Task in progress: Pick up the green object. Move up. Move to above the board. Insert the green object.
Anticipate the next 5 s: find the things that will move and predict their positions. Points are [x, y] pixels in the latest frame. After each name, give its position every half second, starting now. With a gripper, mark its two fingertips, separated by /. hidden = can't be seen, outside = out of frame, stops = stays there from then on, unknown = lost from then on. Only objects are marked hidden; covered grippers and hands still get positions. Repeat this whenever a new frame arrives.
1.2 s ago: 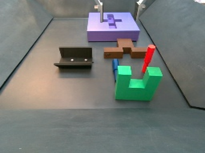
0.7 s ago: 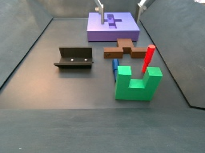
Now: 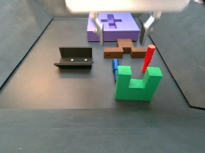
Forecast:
green U-shaped block: [137, 85] [137, 85] [137, 85] [137, 85] [132, 84] [131, 83] [130, 81] [130, 73] [137, 46] [143, 13] [136, 1]
gripper: [102, 45]/[139, 45] [102, 59]/[139, 59] [100, 67]/[134, 68] [101, 75]/[133, 76] [108, 77]/[123, 78] [108, 75]/[122, 76] [107, 74]/[121, 75] [106, 71]/[120, 72] [107, 52]/[123, 53] outside outside

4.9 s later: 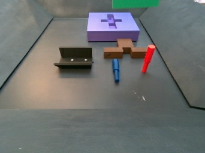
green U-shaped block: [136, 1] hidden hidden hidden hidden [116, 1] [112, 3] [111, 6] [111, 9] [112, 10] [110, 11]
gripper: outside outside outside outside outside outside outside outside [99, 1]/[107, 2] [100, 2]/[108, 3] [98, 2]/[106, 3]

